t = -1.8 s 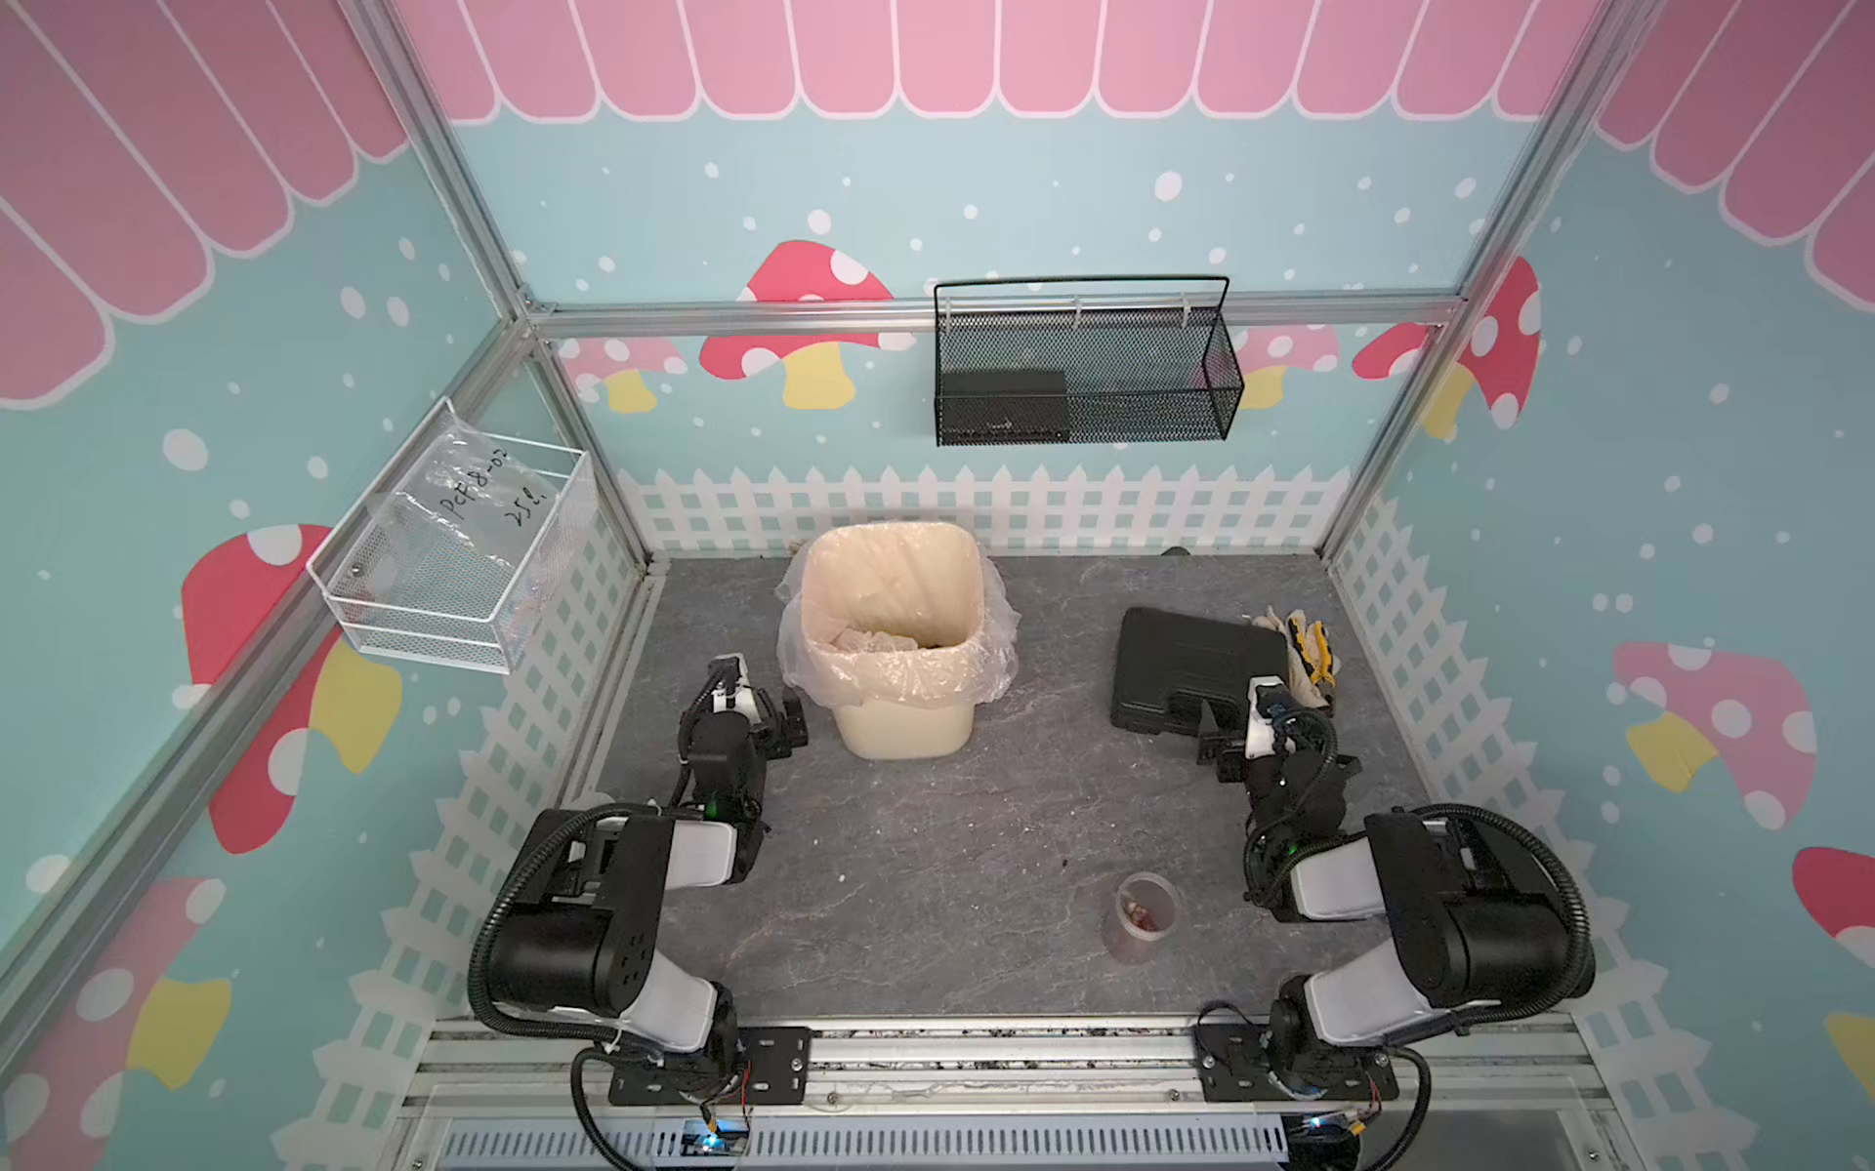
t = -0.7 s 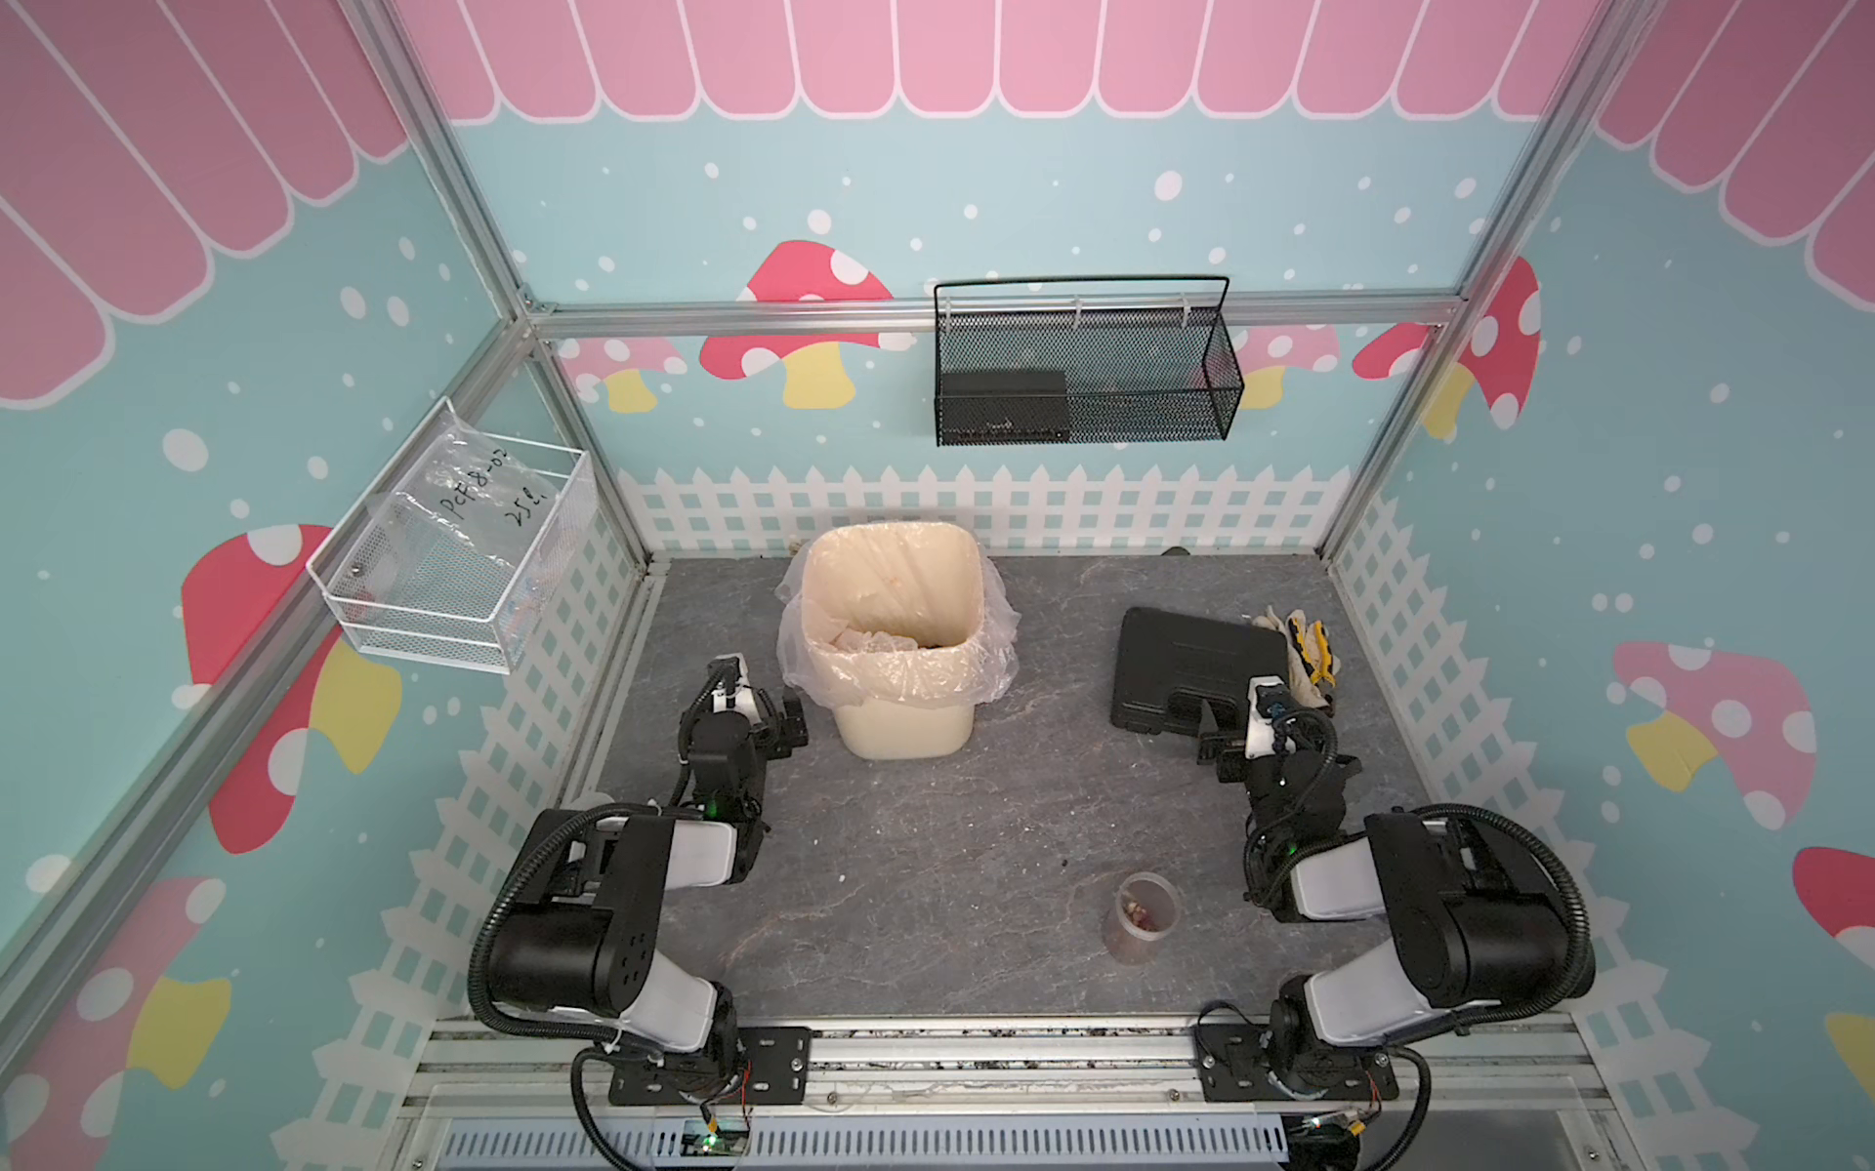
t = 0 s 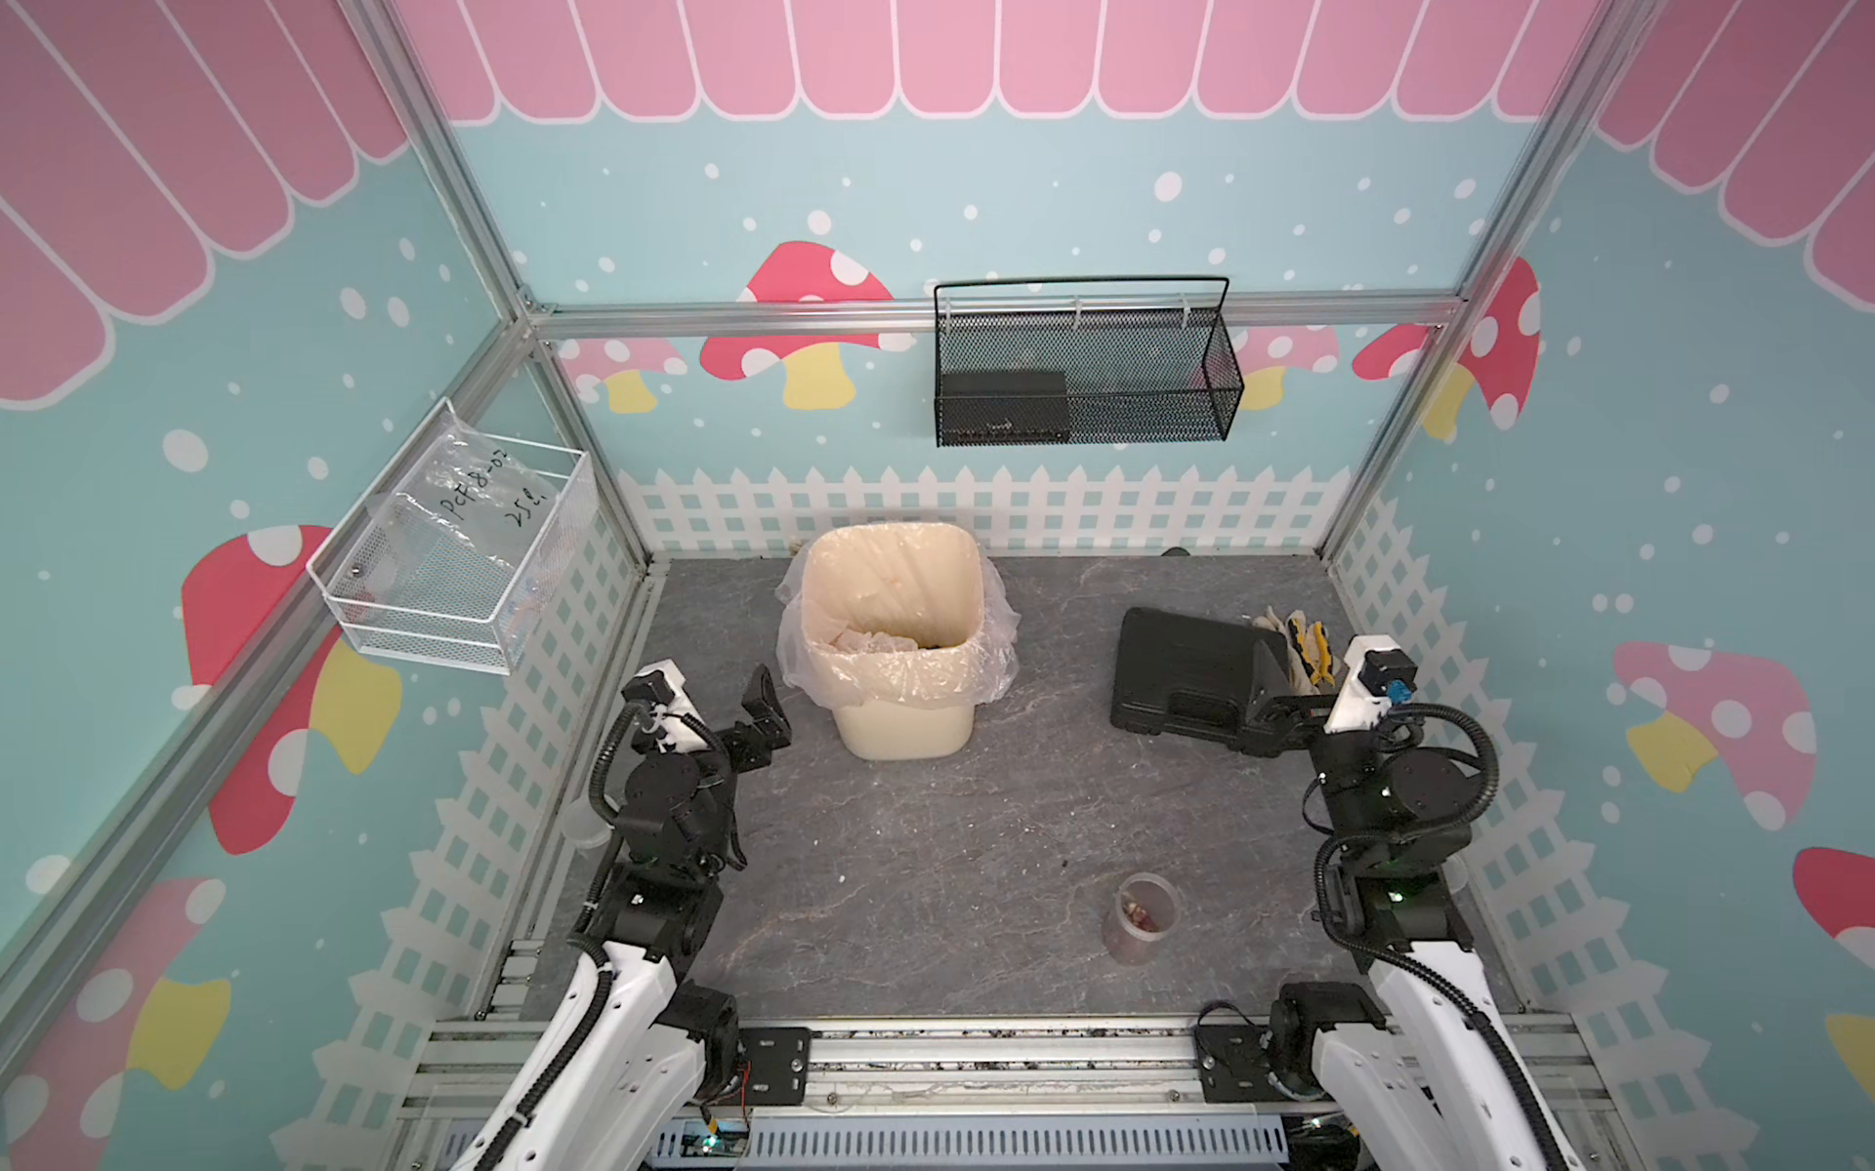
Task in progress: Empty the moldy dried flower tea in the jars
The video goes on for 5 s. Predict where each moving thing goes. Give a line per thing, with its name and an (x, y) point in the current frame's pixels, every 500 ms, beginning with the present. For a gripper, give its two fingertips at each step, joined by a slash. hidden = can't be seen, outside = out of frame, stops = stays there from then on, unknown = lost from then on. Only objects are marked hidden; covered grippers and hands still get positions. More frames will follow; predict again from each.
clear jar with dried flower tea: (1137, 919) (1137, 919) (1137, 919) (1131, 916) (1125, 918) (1085, 874) (1033, 804) (1017, 805) (1010, 818) (1000, 815) (985, 795)
clear jar lid: (1145, 902) (1145, 902) (1145, 902) (1140, 899) (1138, 902) (1106, 864) (1065, 796) (1052, 793) (1047, 804) (1040, 797) (1025, 775)
robot's left gripper: (686, 690)/(764, 668) (843, 741)/(907, 752) (931, 792)/(993, 826) (944, 797)/(1005, 834) (944, 798)/(1005, 836) (943, 790)/(1004, 831) (927, 771)/(986, 831) (953, 788)/(998, 867) (969, 793)/(1005, 876) (982, 809)/(1004, 866) (964, 777)/(991, 834)
robot's right gripper: (1259, 643)/(1348, 639) (1177, 729)/(1239, 714) (1121, 856)/(1180, 833) (1103, 918)/(1169, 881) (1118, 926)/(1168, 896) (1093, 885)/(1137, 857) (1029, 803)/(1065, 771) (1025, 814)/(1049, 778) (1023, 836)/(1041, 798) (1017, 836)/(1033, 799) (1009, 782)/(1043, 727)

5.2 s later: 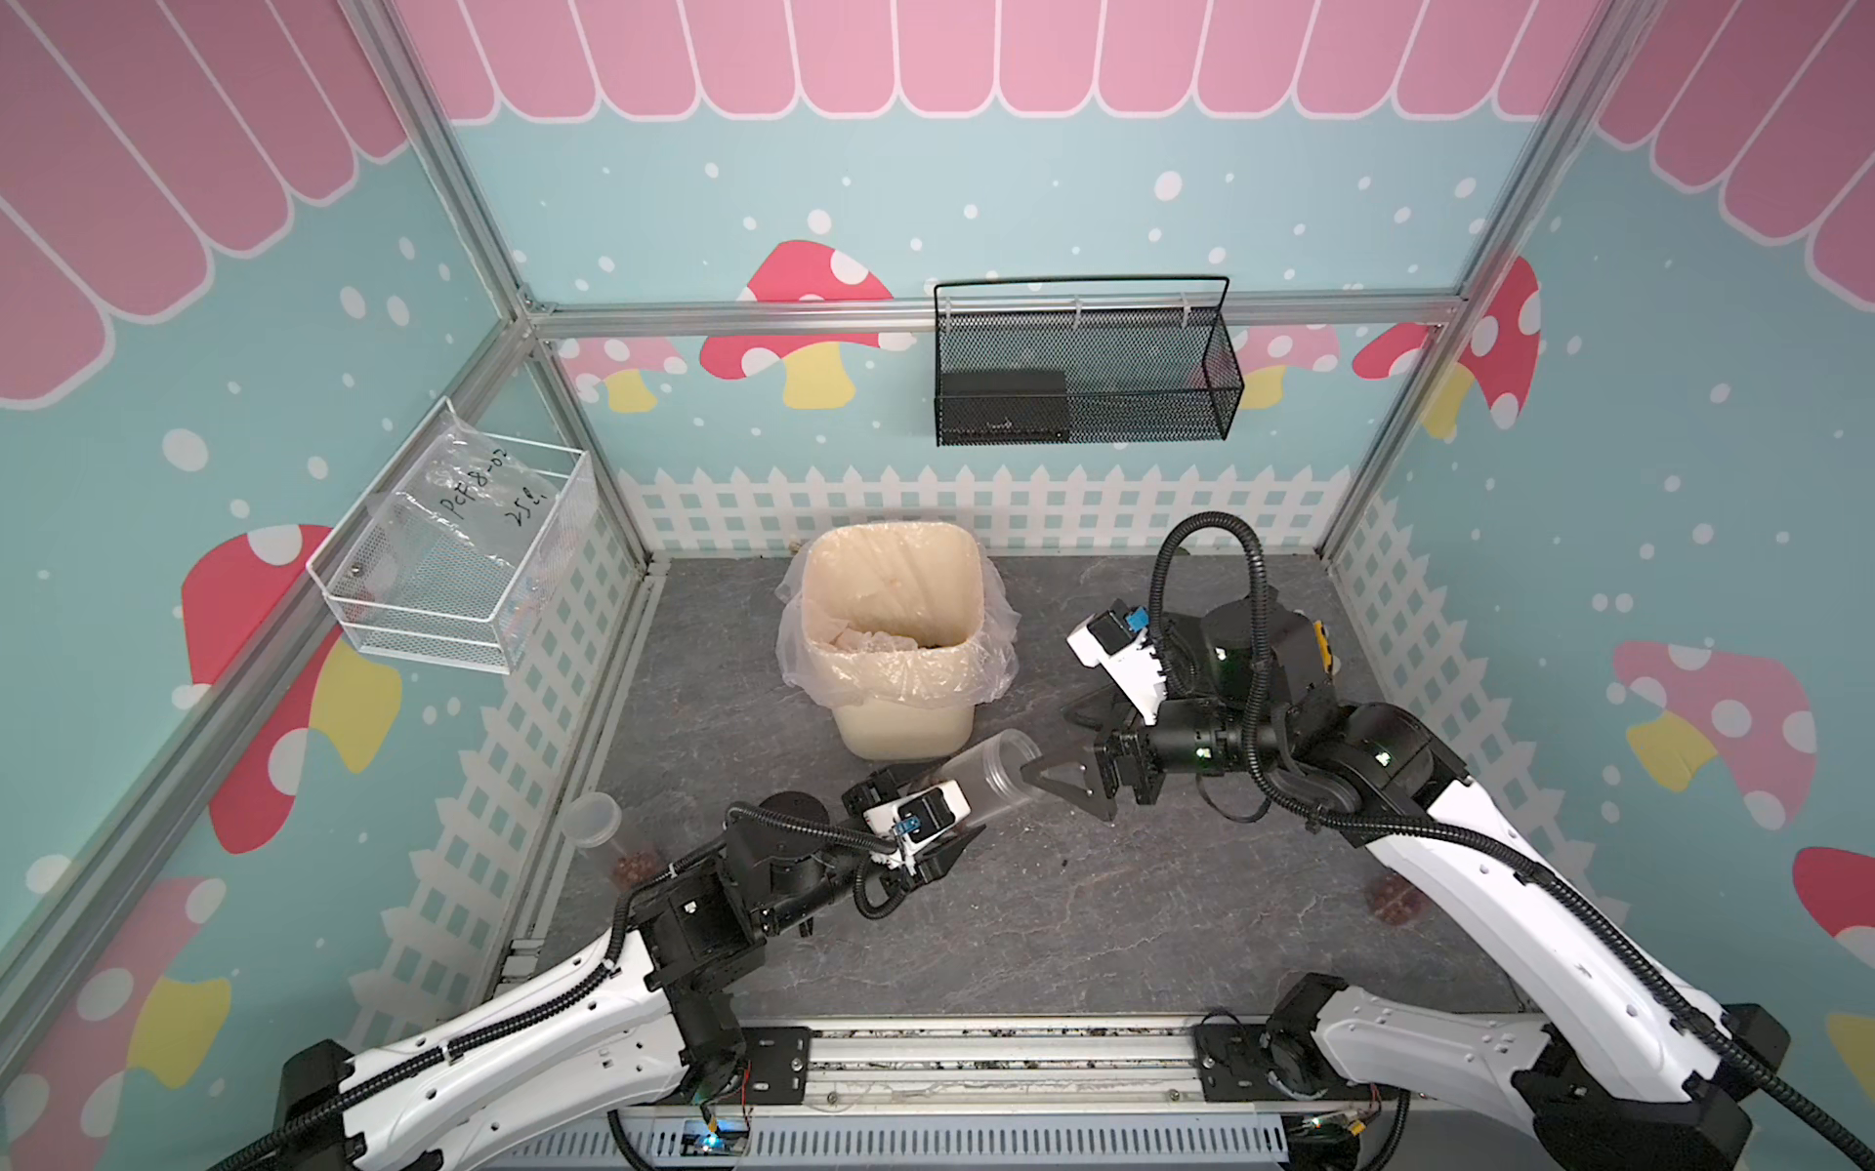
robot's left gripper: (952, 765)/(981, 824) (934, 781)/(963, 838) (935, 781)/(963, 838) (936, 783)/(962, 840) (938, 789)/(962, 845) (938, 793)/(961, 850) (958, 814)/(976, 870) (957, 811)/(973, 867) (929, 771)/(950, 829) stops
robot's right gripper: (1024, 770)/(1060, 716) (1027, 781)/(1063, 731) (1015, 796)/(1043, 748) (1012, 806)/(1041, 763) (994, 804)/(1019, 767) (994, 806)/(1010, 779) (1006, 822)/(1008, 770) (1007, 821)/(1010, 749) (999, 757)/(1031, 705) (982, 793)/(1016, 758) (982, 800)/(1002, 772)

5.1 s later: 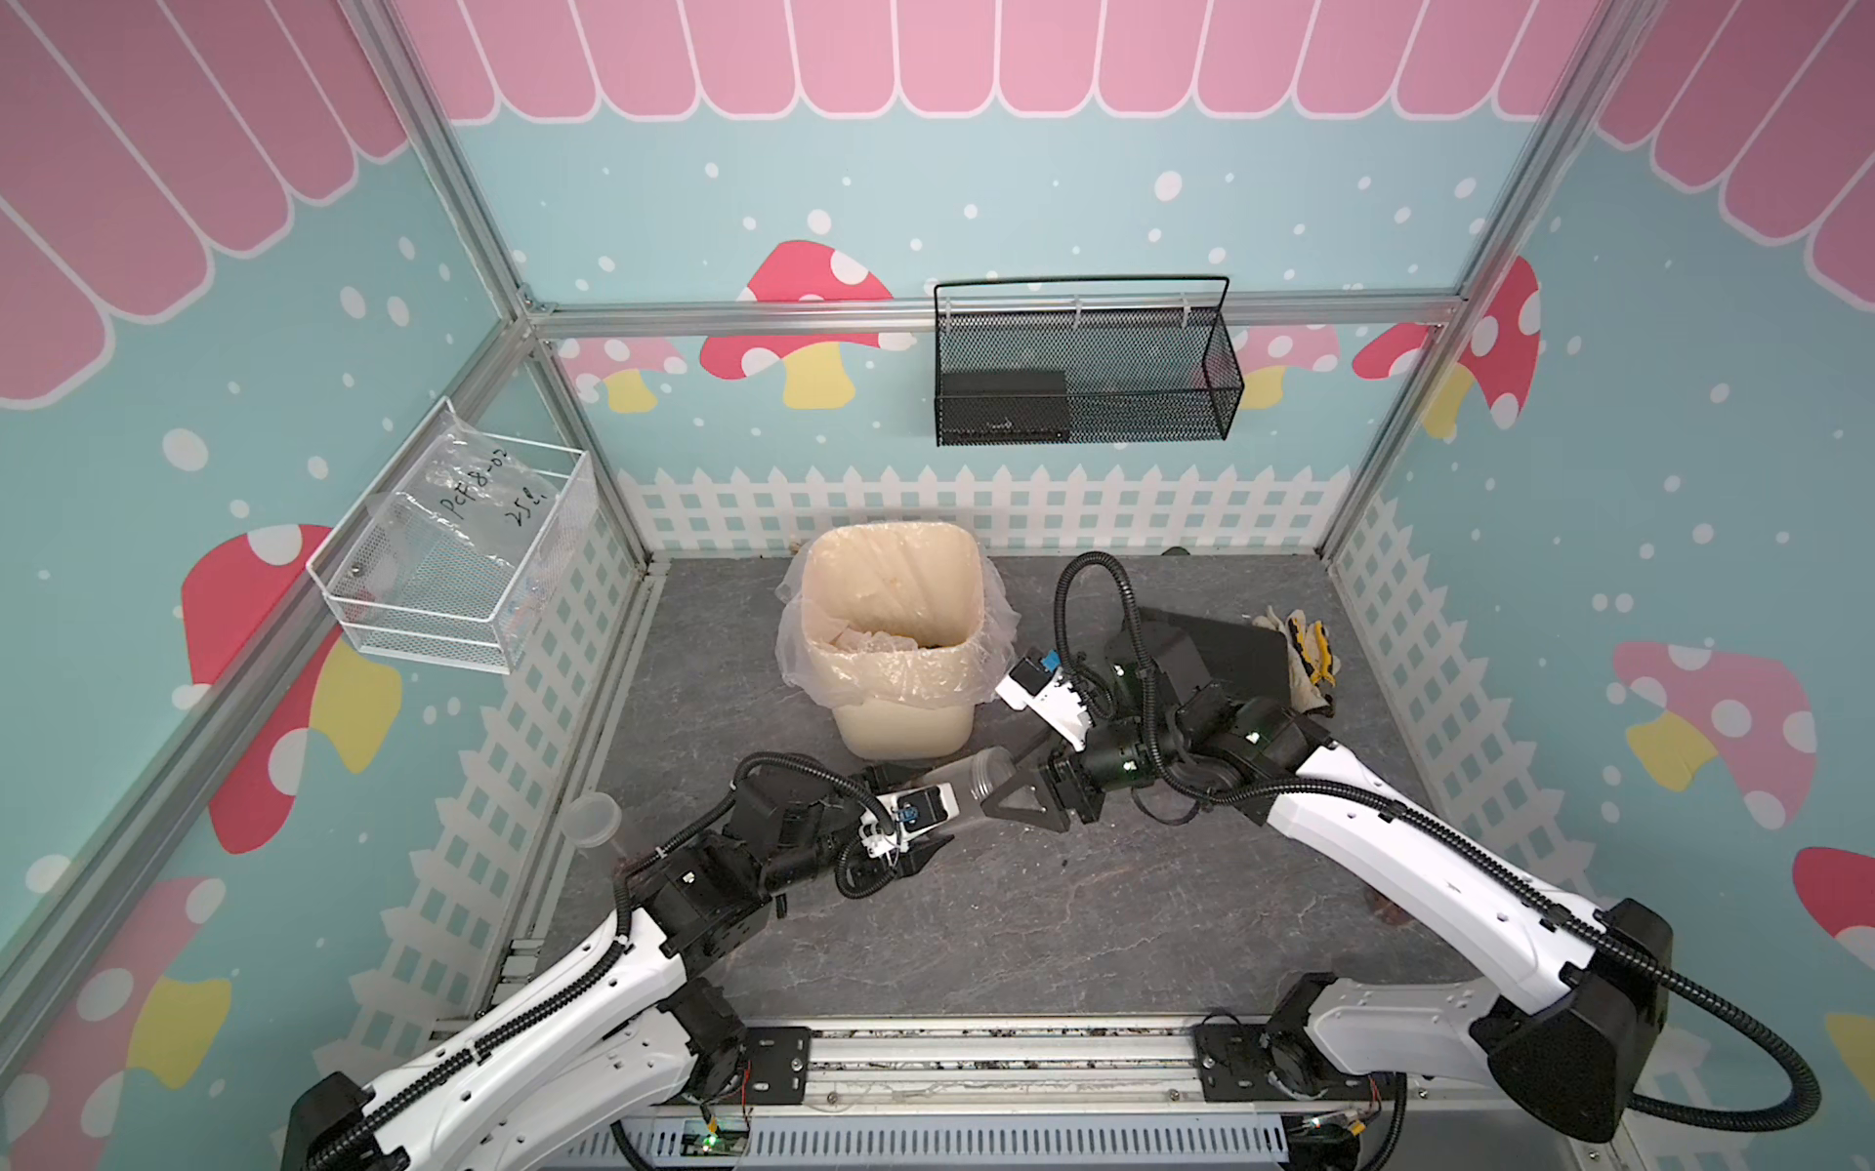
robot's right gripper: (985, 804)/(1003, 771) (1015, 839)/(1006, 777) (1009, 823)/(1016, 723) (985, 802)/(1025, 762) (982, 805)/(1005, 780) (1002, 826)/(995, 761) (999, 839)/(983, 737) (996, 814)/(1016, 738) (988, 820)/(1019, 787) (991, 827)/(1005, 781) (1009, 833)/(994, 770)

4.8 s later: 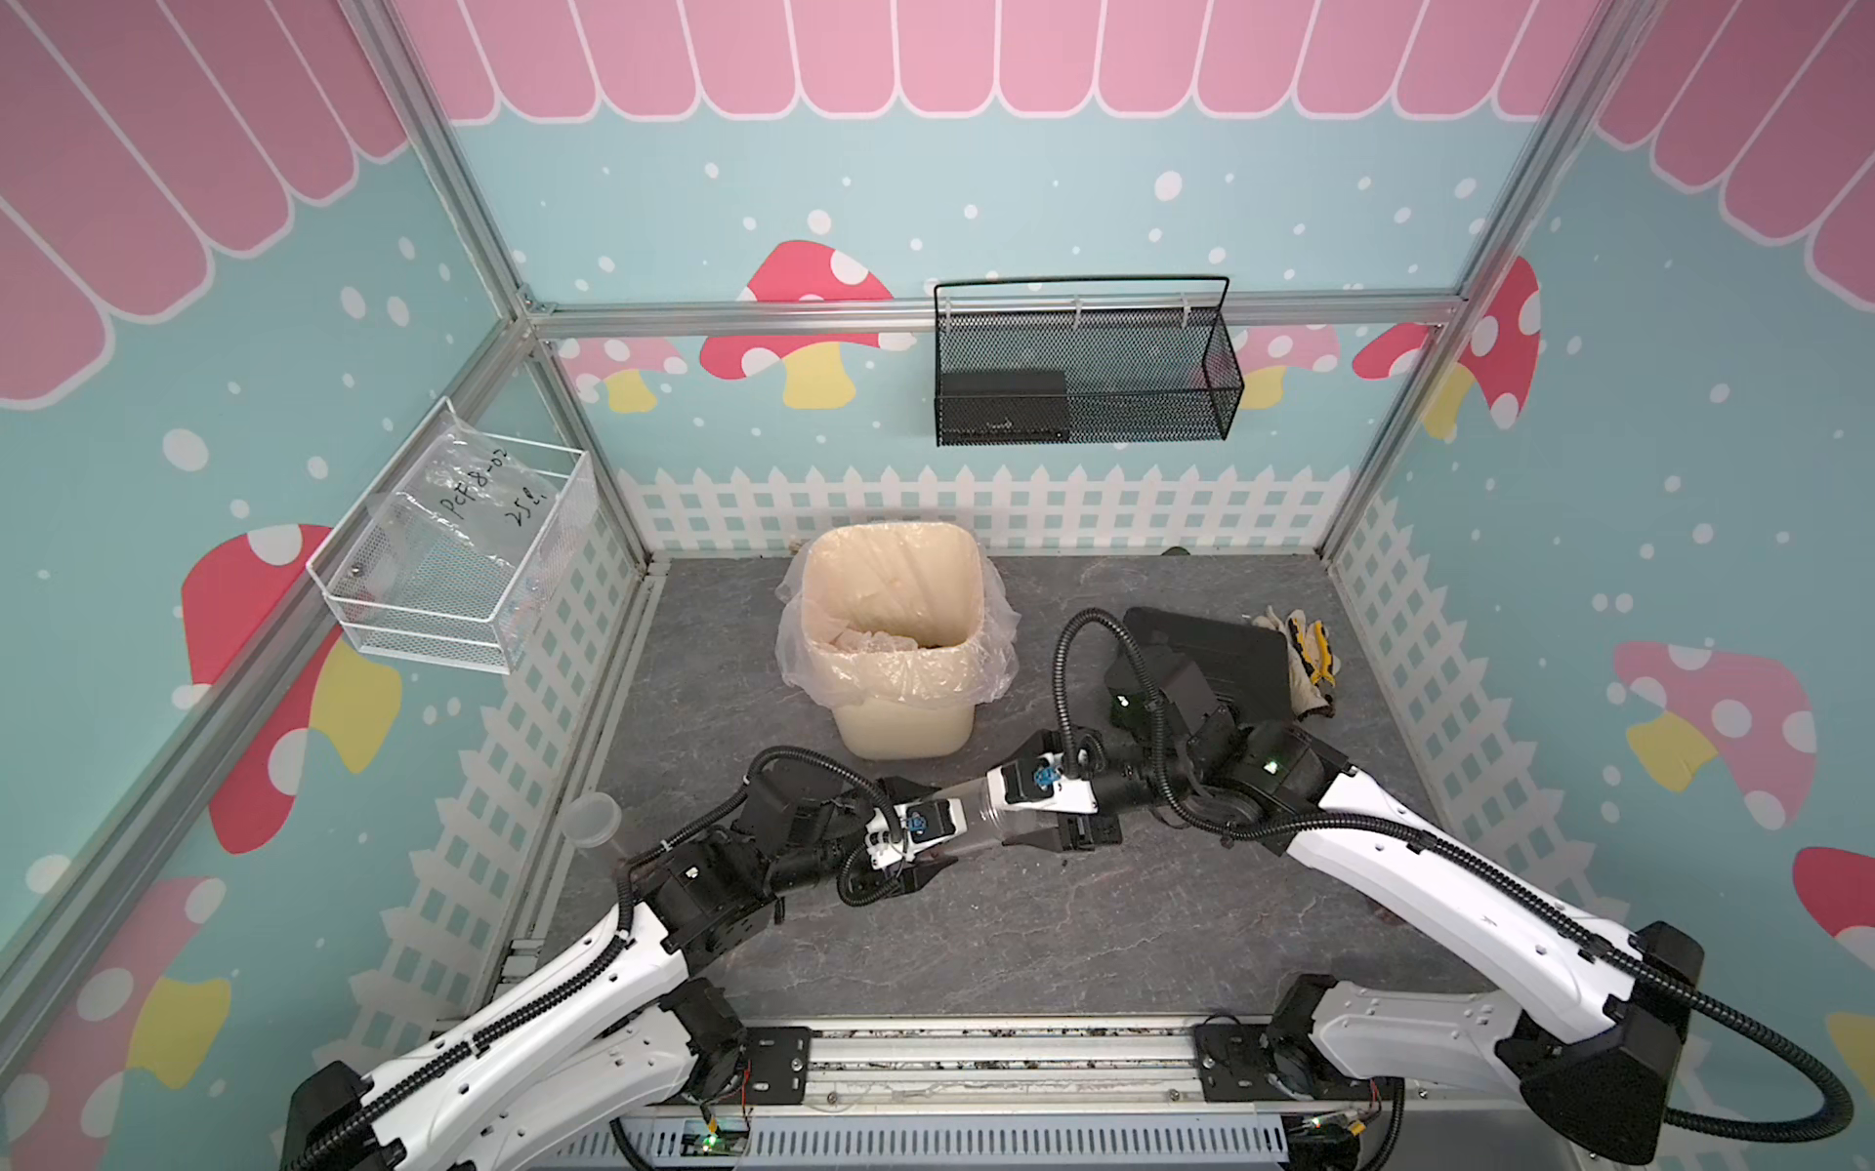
robot's right gripper: (1005, 836)/(996, 771) (1010, 840)/(987, 755) (1022, 871)/(1005, 750) (982, 775)/(1022, 720) (976, 788)/(1012, 760) (978, 794)/(1000, 757) (1002, 804)/(990, 741) (1009, 808)/(994, 747) (1011, 809)/(995, 749) (1006, 820)/(984, 736) (1014, 862)/(990, 752)

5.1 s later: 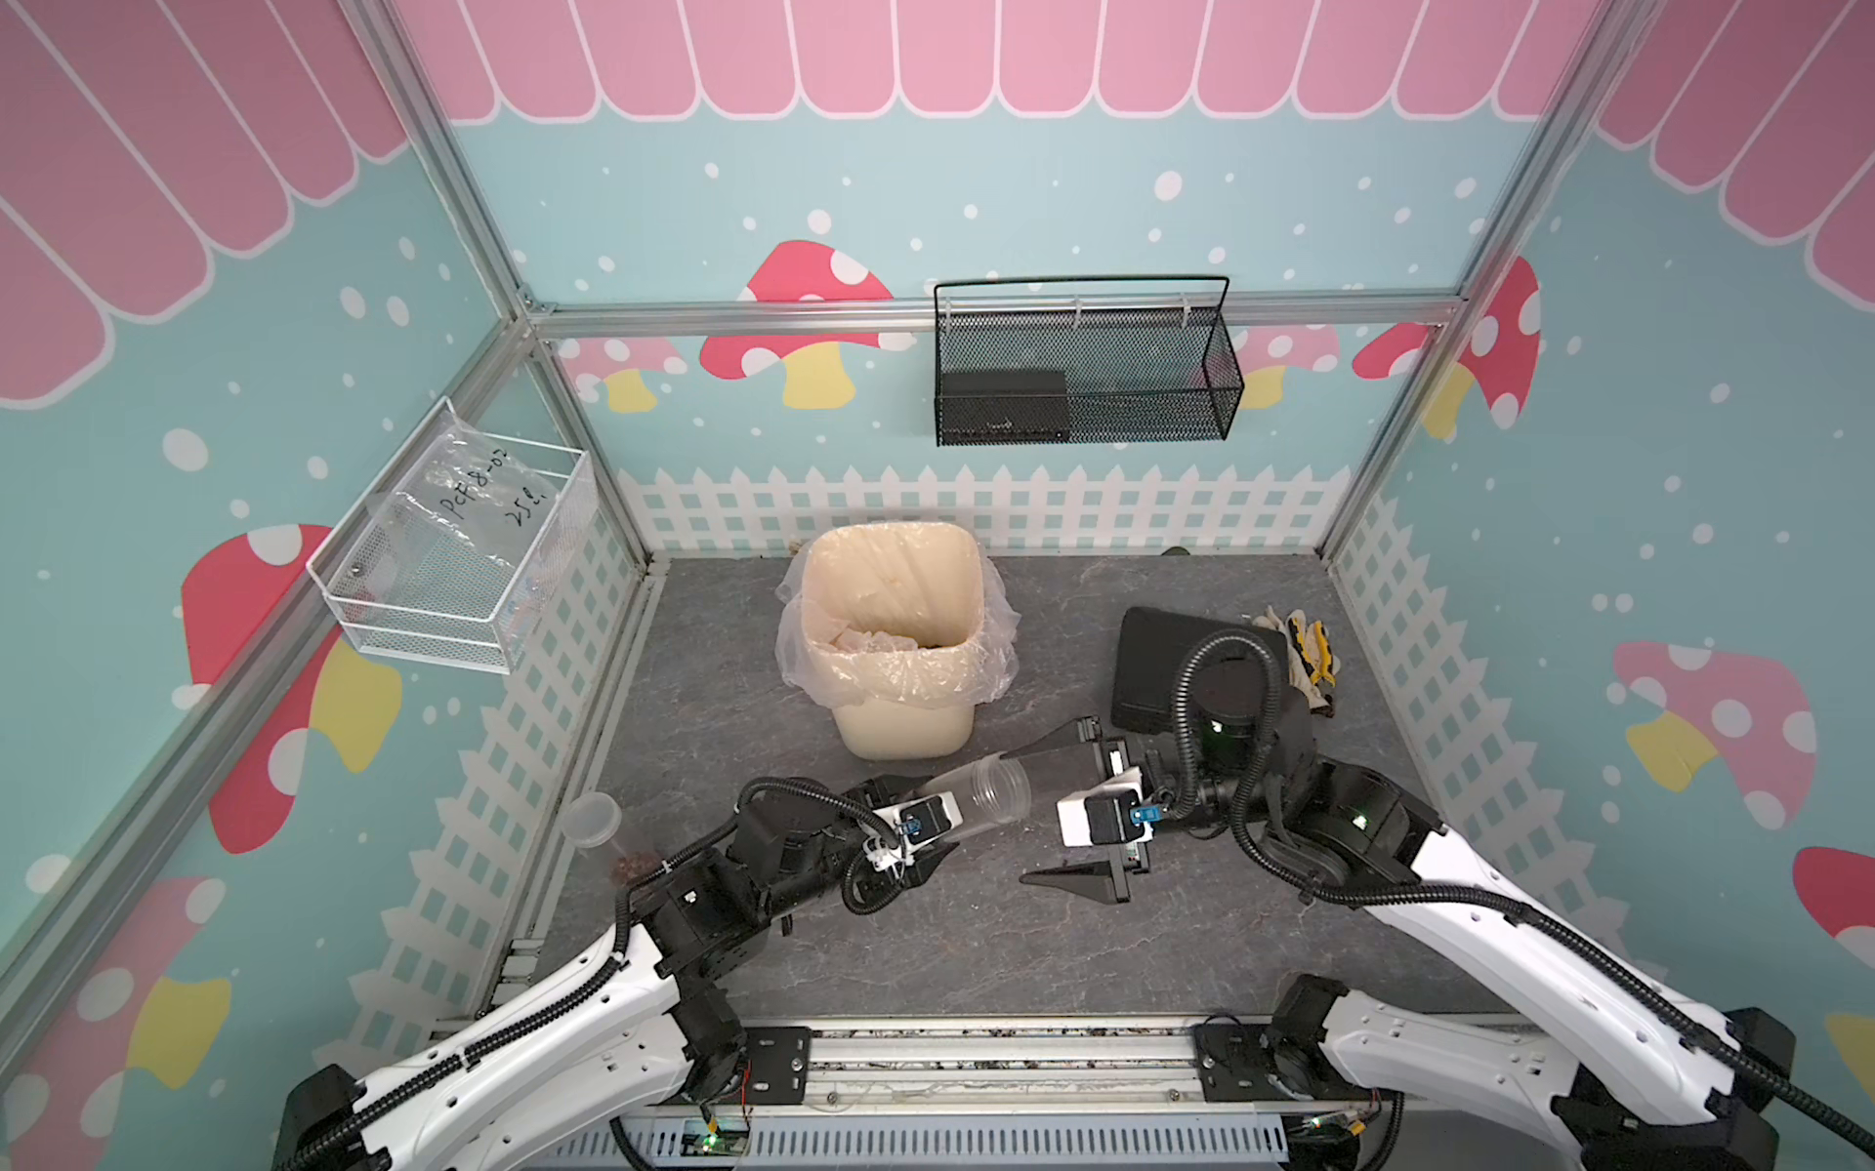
clear jar lid: (1008, 785) (996, 770) (993, 764) (993, 761) (993, 755) (1005, 752) (1037, 787) (1050, 794) stops
robot's right gripper: (1020, 874)/(1001, 759) (994, 756)/(1037, 698) (967, 785)/(1015, 752) (971, 789)/(997, 764) (991, 796)/(988, 731) (1009, 788)/(1000, 723) (1030, 814)/(1042, 751) (1037, 813)/(1074, 781) (1046, 801)/(1087, 783) (1049, 806)/(1090, 796) (1044, 807)/(1085, 802)

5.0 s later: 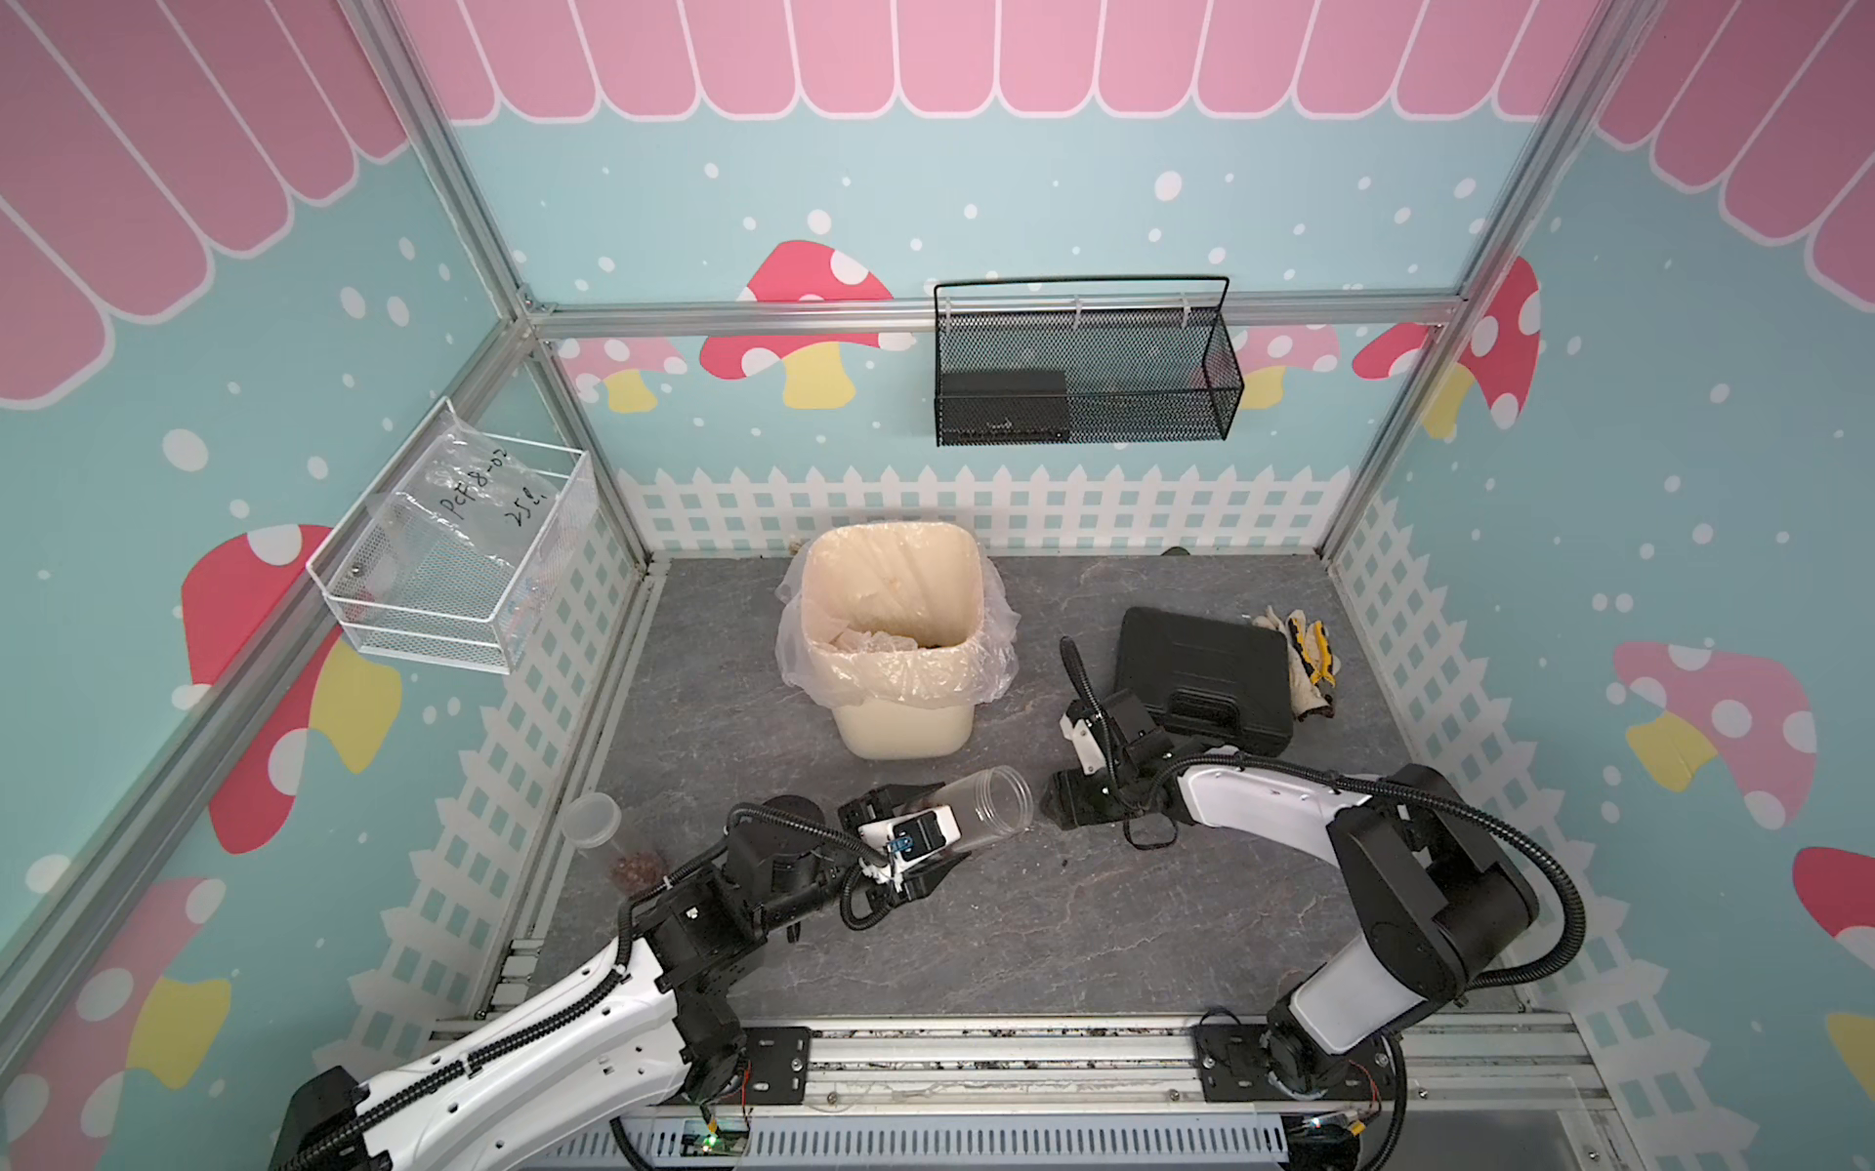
clear jar with dried flower tea: (976, 811) (973, 811) (961, 809) (940, 783) (897, 686) (846, 603) (847, 556) (864, 556) (861, 588) (867, 606) (878, 613)
robot's left gripper: (945, 791)/(966, 849) (945, 792)/(967, 851) (935, 792)/(957, 850) (909, 771)/(937, 827) (835, 672)/(878, 725) (781, 595)/(821, 645) (785, 542)/(813, 596) (791, 528)/(809, 585) (783, 533)/(791, 590) (789, 537)/(789, 593) (801, 534)/(795, 589)
robot's right gripper: (1044, 807)/(1085, 801) (1029, 799)/(1067, 794) (1029, 805)/(1079, 799) (1054, 749)/(1110, 733) (1096, 735)/(1161, 703) (1092, 748)/(1159, 714) (1090, 732)/(1158, 694) stops

